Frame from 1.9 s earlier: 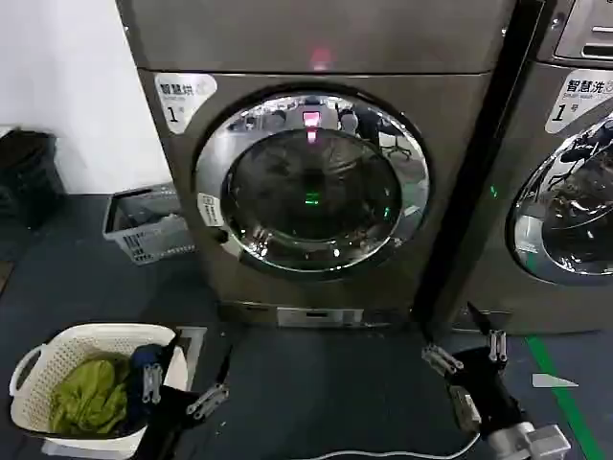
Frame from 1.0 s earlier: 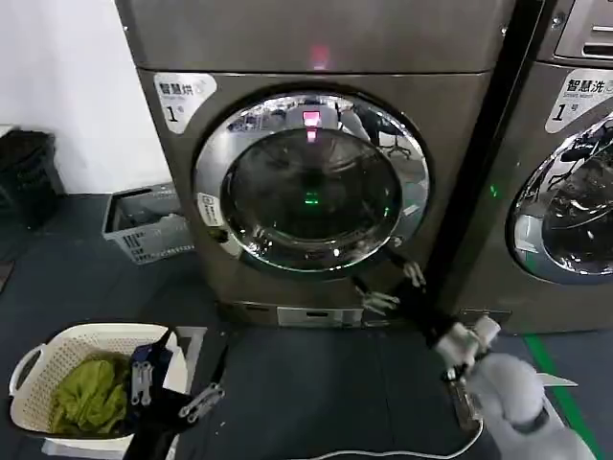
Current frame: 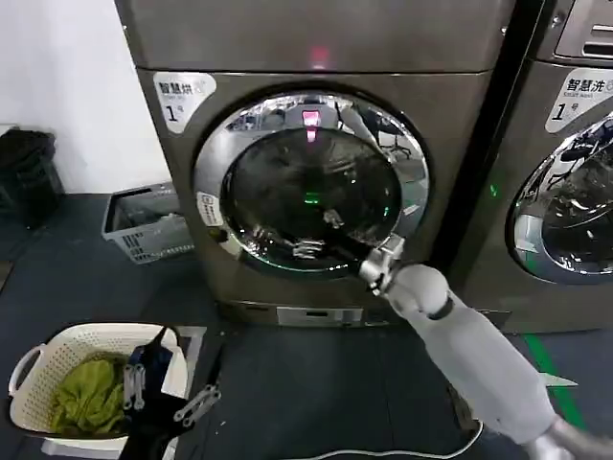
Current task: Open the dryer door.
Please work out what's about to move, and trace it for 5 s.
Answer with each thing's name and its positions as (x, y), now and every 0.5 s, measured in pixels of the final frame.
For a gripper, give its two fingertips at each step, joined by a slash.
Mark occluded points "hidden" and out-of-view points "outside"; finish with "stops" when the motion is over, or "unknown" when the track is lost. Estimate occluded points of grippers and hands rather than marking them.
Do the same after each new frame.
round chrome and glass dryer door: (311, 186) (311, 186) (311, 186) (311, 186) (310, 192) (312, 210) (319, 235) (333, 257) (356, 272) (403, 288) (478, 292)
left gripper: (166, 326)/(223, 343) (160, 324)/(219, 340) (158, 324)/(218, 339) (157, 323)/(216, 339) (148, 320)/(208, 337) (106, 305)/(163, 321) (96, 276)/(148, 289) (166, 246)/(203, 272) (250, 242)/(283, 281) (331, 246)/(362, 286) (405, 254)/(441, 289)
right gripper: (272, 237)/(310, 202) (239, 231)/(277, 200) (216, 225)/(252, 197) (204, 224)/(236, 198) (199, 246)/(226, 209) (223, 290)/(228, 240) (270, 347)/(253, 285) (324, 376)/(305, 312) (411, 352)/(415, 297) (464, 338)/(481, 287) outside

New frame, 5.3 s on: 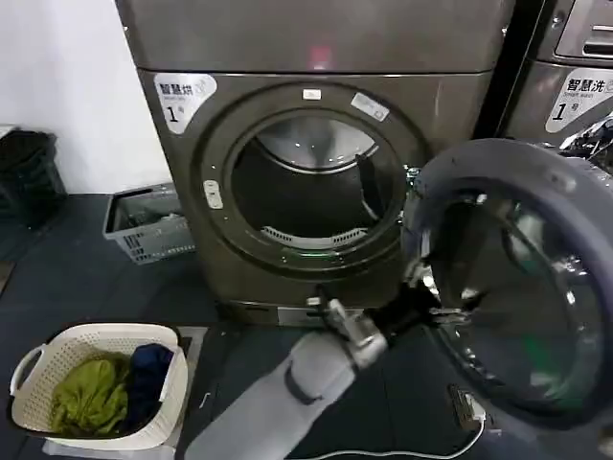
round chrome and glass dryer door: (517, 285) (537, 271) (544, 262) (546, 257) stops
left gripper: (448, 253)/(487, 292) (473, 244)/(514, 283) (464, 243)/(503, 282) (390, 250)/(426, 283) (279, 262)/(314, 283) (187, 274)/(216, 285) (122, 286)/(137, 290) (96, 308)/(90, 316) (97, 336)/(65, 356) (100, 346)/(63, 367) (102, 350)/(65, 371)

